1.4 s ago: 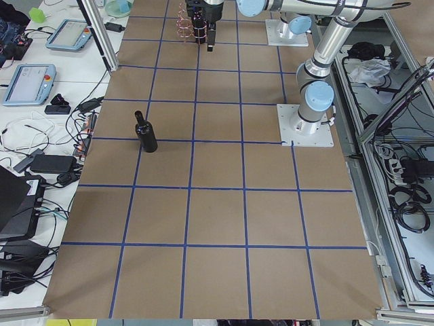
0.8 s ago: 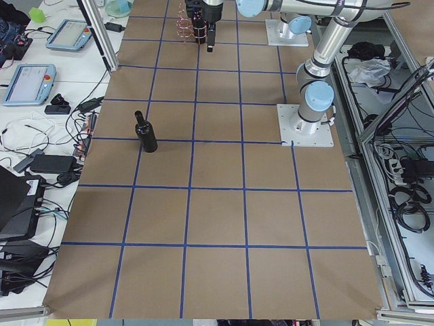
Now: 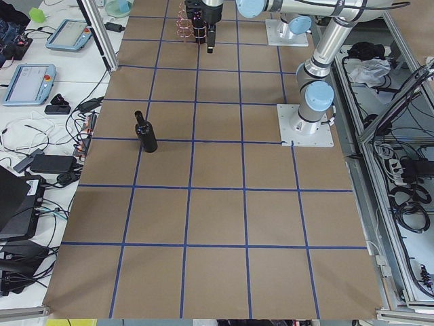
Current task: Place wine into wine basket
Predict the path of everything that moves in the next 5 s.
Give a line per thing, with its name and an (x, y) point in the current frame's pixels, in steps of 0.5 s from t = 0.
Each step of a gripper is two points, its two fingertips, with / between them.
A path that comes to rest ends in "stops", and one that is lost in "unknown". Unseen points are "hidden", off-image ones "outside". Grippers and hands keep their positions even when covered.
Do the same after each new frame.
dark wine bottle: (146, 134) (146, 134) (146, 134) (146, 134) (146, 134) (146, 134) (146, 134) (146, 134) (146, 134) (156, 109) (173, 86)
robot's left gripper: (211, 53)/(210, 39) (210, 55)/(209, 41) (195, 75)/(194, 59) (167, 98)/(169, 81) (148, 116)/(151, 99) (141, 126)/(145, 109) (137, 129)/(141, 112) (139, 127)/(141, 116) (141, 124)/(142, 118) (149, 101)/(150, 95) (172, 68)/(171, 63)

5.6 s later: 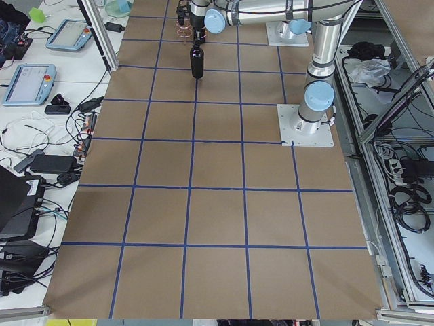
robot's left gripper: (197, 48)/(196, 44) (205, 51)/(204, 46) (205, 49)/(204, 44) (204, 48)/(203, 43) (202, 44)/(201, 32) (188, 41)/(186, 27) (179, 60)/(177, 46) (188, 69)/(185, 54) (196, 69)/(193, 54) stops
robot's right gripper: outside outside outside outside outside outside (218, 1)/outside (207, 29)/(210, 18) (206, 40)/(208, 29) (204, 45)/(207, 34) (203, 45)/(205, 34)

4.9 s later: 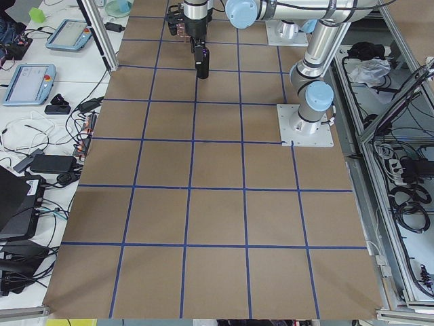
dark wine bottle: (203, 60) (203, 60) (203, 60) (203, 60) (203, 60) (203, 60) (203, 60) (203, 60) (206, 53) (210, 43) hidden
robot's right gripper: (203, 45)/(205, 34) (201, 46)/(203, 34) (201, 46)/(202, 34) (200, 45)/(202, 34) (201, 46)/(202, 35) (201, 46)/(203, 36) (202, 47)/(203, 38) (203, 47)/(204, 40) (204, 46)/(205, 42) (209, 32)/(209, 28) outside

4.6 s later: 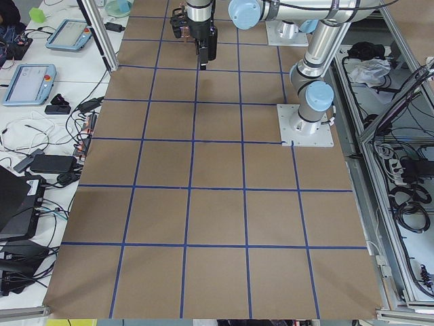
robot's left gripper: (203, 70)/(200, 56) (202, 65)/(199, 51) (204, 56)/(202, 42) (205, 55)/(203, 41) (205, 55)/(204, 42) stops
robot's right gripper: (211, 25)/(212, 21) outside outside outside outside outside outside outside outside outside outside

